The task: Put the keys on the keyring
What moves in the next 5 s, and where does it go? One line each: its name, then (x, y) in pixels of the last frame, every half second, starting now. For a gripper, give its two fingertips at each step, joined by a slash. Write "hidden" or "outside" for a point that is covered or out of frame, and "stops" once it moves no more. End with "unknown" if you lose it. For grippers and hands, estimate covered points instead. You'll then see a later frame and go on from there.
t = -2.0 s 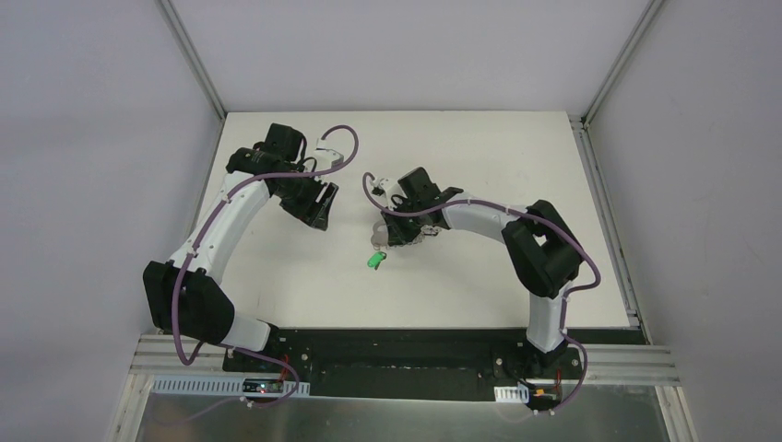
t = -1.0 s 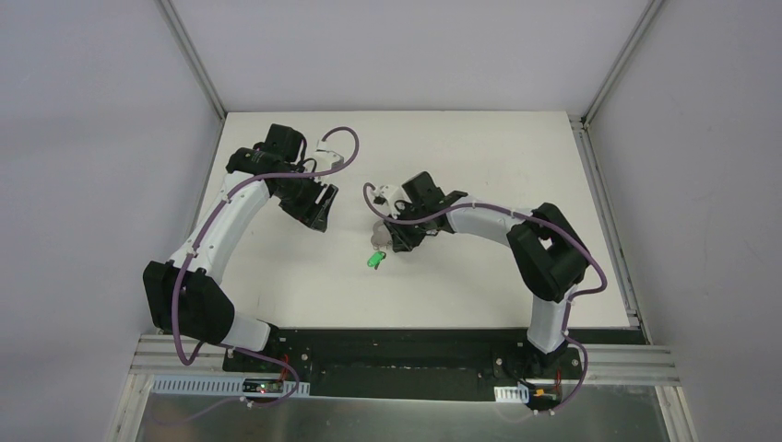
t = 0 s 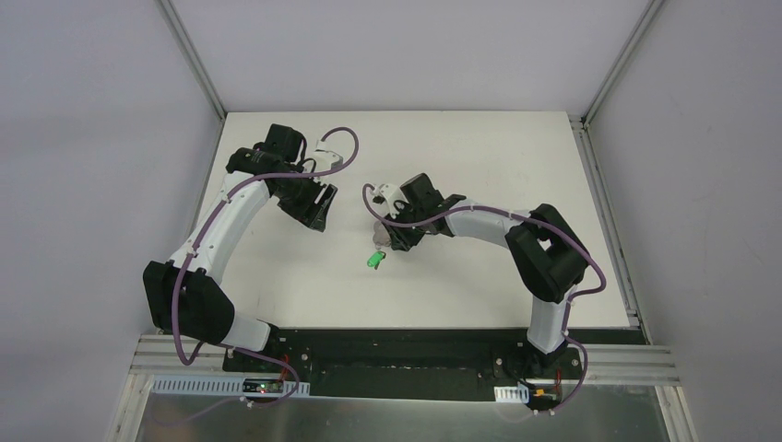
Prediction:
key with green tag: (376, 259) (376, 259) (376, 259) (376, 259) (376, 259) (376, 259) (376, 259) (376, 259) (386, 252) (399, 246) (402, 253)
left gripper: (313, 227)/(324, 232) (313, 227)/(324, 232) (313, 227)/(324, 232) (313, 227)/(324, 232) (312, 228)/(323, 233) (312, 229)/(323, 234) (312, 230)/(323, 234) (312, 230)/(323, 234) (326, 223)/(335, 224) (349, 216)/(355, 213) (380, 224)/(385, 221)
right gripper: (392, 249)/(403, 250) (389, 244)/(400, 244) (390, 243)/(400, 243) (390, 241)/(400, 241) (390, 242)/(400, 242) (391, 243)/(400, 243) (392, 244)/(401, 244) (394, 243)/(402, 244) (401, 235)/(407, 237) (408, 227)/(413, 229) (408, 232)/(412, 234)

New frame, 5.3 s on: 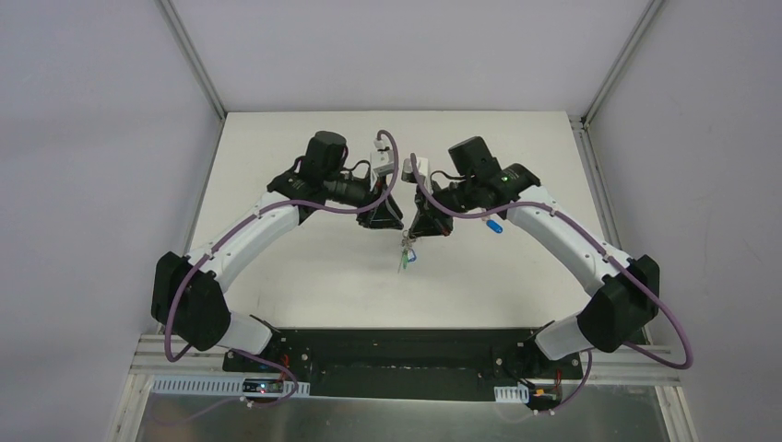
large metal keyring holder: (406, 249) (406, 248) (408, 248) (412, 249) (413, 245) (412, 233) (408, 221) (407, 220) (407, 219) (405, 229) (398, 240)
key with green tag: (404, 258) (407, 255) (410, 253) (414, 253) (414, 254) (417, 237) (418, 221) (419, 219) (426, 216) (425, 222) (417, 232)
left gripper: (400, 228)/(403, 226) (404, 232)/(408, 230) (407, 236)/(411, 233) (408, 238)/(412, 234) (410, 234)/(414, 230) (409, 220)/(413, 217) (398, 211)/(404, 208) (397, 209)/(403, 207) (397, 210)/(402, 206) (387, 223)/(393, 219) (373, 237)/(380, 231)
right gripper: (408, 234)/(412, 237) (411, 232)/(413, 235) (412, 231)/(415, 234) (413, 232)/(416, 234) (414, 227)/(418, 231) (419, 214)/(424, 218) (419, 206)/(426, 210) (413, 210)/(418, 214) (415, 208)/(420, 212) (414, 215)/(419, 218) (409, 222)/(414, 226)

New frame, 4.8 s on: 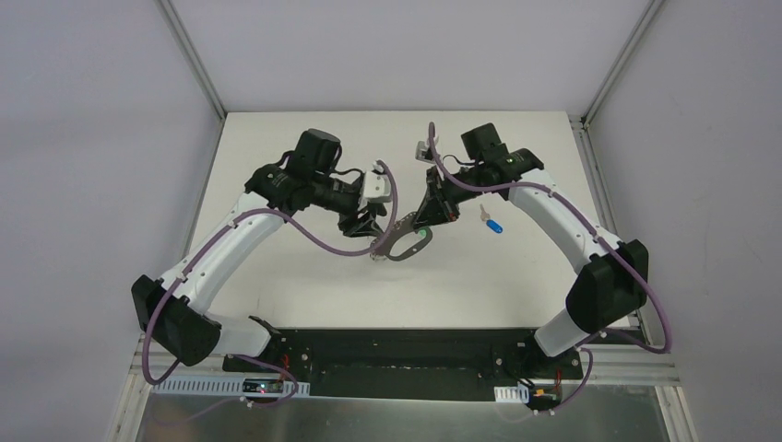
large metal keyring holder: (402, 241) (392, 241) (386, 242) (384, 243) (384, 244) (390, 247) (397, 250) (403, 251) (403, 244) (395, 228) hidden
left gripper: (376, 237)/(384, 232) (373, 232)/(381, 228) (376, 231)/(383, 227) (378, 232)/(385, 228) (378, 231)/(385, 227) (379, 232)/(386, 228) (381, 237)/(388, 233) (383, 249)/(390, 244) (384, 247)/(391, 243) (375, 239)/(382, 235) (360, 236)/(368, 231)
right gripper: (412, 222)/(417, 226) (407, 219)/(412, 223) (406, 217)/(411, 222) (406, 216)/(411, 221) (408, 217)/(413, 222) (409, 223)/(414, 228) (411, 231)/(416, 234) (414, 237)/(419, 240) (414, 227)/(418, 232) (414, 206)/(419, 211) (407, 182)/(413, 188)

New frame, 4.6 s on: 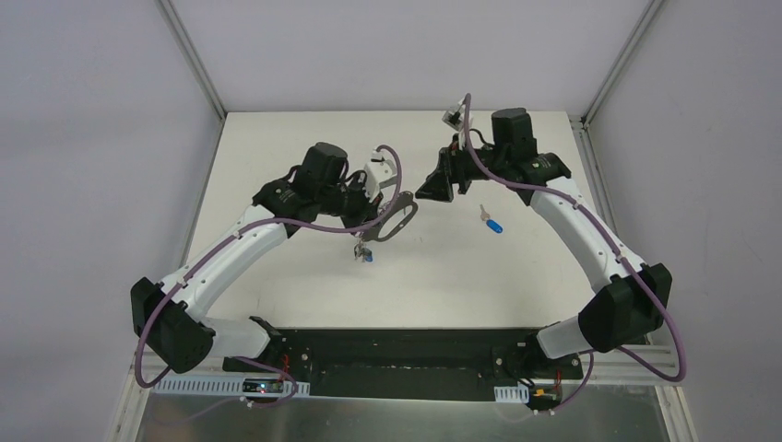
large metal keyring holder: (390, 219) hidden hidden hidden hidden (378, 198) (380, 196) (392, 192) (403, 193) stops
left gripper: (368, 236)/(375, 231) (358, 236)/(365, 231) (354, 231)/(362, 226) (366, 215)/(373, 213) (372, 210)/(379, 209) (372, 212)/(379, 211) (371, 220)/(380, 222) (385, 247)/(395, 244) (384, 229)/(394, 220) (393, 217)/(402, 215) (401, 206)/(410, 207)
right gripper: (414, 194)/(420, 198) (405, 177)/(411, 184) (395, 169)/(401, 176) (387, 177)/(392, 181) (386, 180)/(391, 183) (387, 183)/(392, 186) (395, 176)/(399, 180) (408, 173)/(412, 177) (419, 171)/(422, 176) stops

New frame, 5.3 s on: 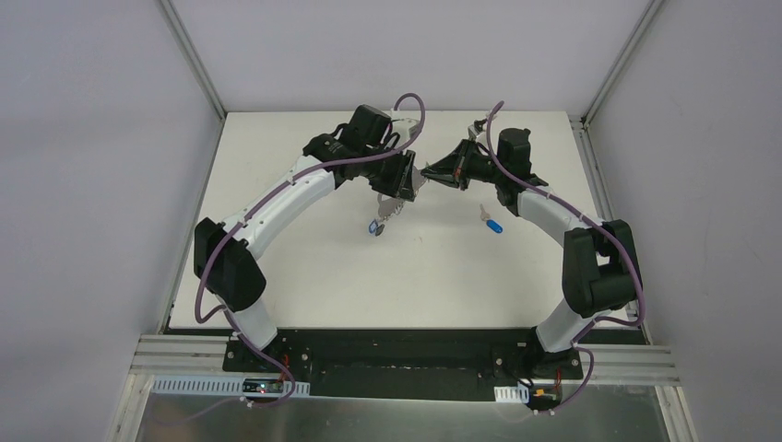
right gripper: (420, 171)/(423, 176) (420, 171)/(423, 176) (420, 171)/(423, 176) (420, 171)/(423, 176) (421, 172)/(424, 177) (422, 172)/(425, 177) (426, 167)/(428, 172) (431, 168)/(433, 173) (436, 168)/(438, 173) stops

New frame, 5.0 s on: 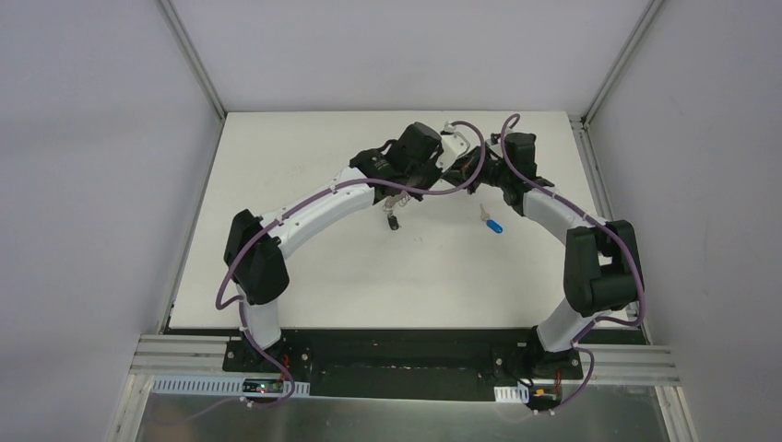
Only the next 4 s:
left gripper: (412, 198)/(420, 200) (412, 199)/(419, 201) (406, 197)/(413, 199) (398, 195)/(406, 195) (391, 193)/(400, 192) (400, 198)/(409, 197) (407, 200)/(417, 199) (408, 196)/(419, 194) (409, 193)/(420, 190)

